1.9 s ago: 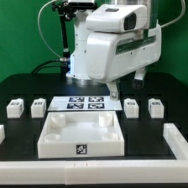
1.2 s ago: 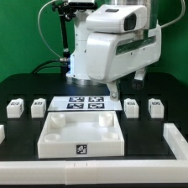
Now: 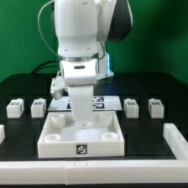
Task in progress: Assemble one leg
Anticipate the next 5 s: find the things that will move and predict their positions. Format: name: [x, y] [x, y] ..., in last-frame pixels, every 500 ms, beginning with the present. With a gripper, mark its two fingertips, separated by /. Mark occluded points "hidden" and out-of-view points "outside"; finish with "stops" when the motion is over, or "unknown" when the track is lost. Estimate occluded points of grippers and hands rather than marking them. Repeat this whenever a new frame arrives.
white square tabletop: [81, 135] [82, 136] [88, 138] [114, 142] [129, 144] stops
gripper: [83, 126]/[82, 116] [82, 121]/[82, 120] [82, 121]/[81, 120] [116, 129]/[116, 128] [124, 131]/[124, 129] [124, 136]/[122, 125] [125, 138]/[122, 123] [138, 117]/[143, 105] [151, 105]/[171, 98] [154, 106]/[180, 103] [149, 101]/[175, 100]

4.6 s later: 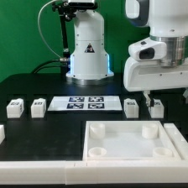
white table leg with tags: [156, 108] [156, 108] [157, 108] [157, 108] [158, 108] [156, 98] [154, 88] [152, 94] [157, 90] [161, 86] [163, 93]
gripper: [154, 106]/[181, 103] [148, 101]/[174, 100] [150, 104]/[176, 104] [147, 109]/[172, 110] [153, 109]/[165, 110] [150, 104]/[161, 103] [149, 89]/[161, 88] [152, 85]/[166, 83] [166, 74]/[182, 72] [155, 68]/[173, 66] [154, 73]/[172, 72]

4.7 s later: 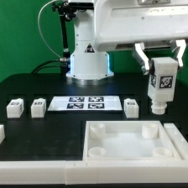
white table leg with tags: [162, 85] [163, 98] [163, 112] [163, 125] [165, 126] [166, 127] [166, 129] [163, 132] stops
gripper: [154, 71]/[172, 70] [159, 87]/[177, 85] [162, 106]/[179, 104] [154, 115]/[171, 113] [159, 116]/[176, 114] [160, 115]/[176, 113] [157, 119]/[173, 117] [151, 123]/[176, 121] [146, 124]/[181, 120] [142, 118]/[178, 114] [147, 121]/[184, 115]

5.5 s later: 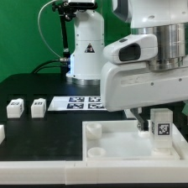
white square tabletop: [127, 144] [130, 144] [133, 144] stops
white table leg with tags: [162, 132] [164, 132] [168, 133] [169, 134] [169, 134] [168, 134] [167, 134] [165, 134] [167, 134] [168, 135] [170, 135]
gripper: [148, 129]/[180, 124] [156, 128]/[173, 127] [159, 128]/[170, 133] [161, 127]/[172, 134] [165, 126]/outside [143, 135]/[180, 130] [149, 135]/[177, 128] [156, 132]/[173, 131] [164, 130]/[175, 135] [168, 129]/[178, 137] [160, 129]/outside

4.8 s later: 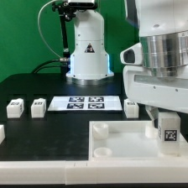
gripper: [163, 128]/outside [156, 131]/outside [161, 133]/outside [162, 133]/[176, 136] [169, 133]/[173, 139] [160, 130]/[185, 139] [153, 133]/outside [147, 136]/[180, 134] [159, 135]/[175, 137] [168, 134]/[171, 141] [171, 133]/[172, 142]

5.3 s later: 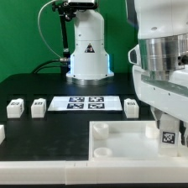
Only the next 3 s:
gripper: [166, 130]/[186, 141] [151, 133]/outside [152, 135]/[186, 137] [159, 134]/[173, 139] [166, 131]/[164, 138] [166, 130]/[164, 137] [176, 112]/[176, 126]

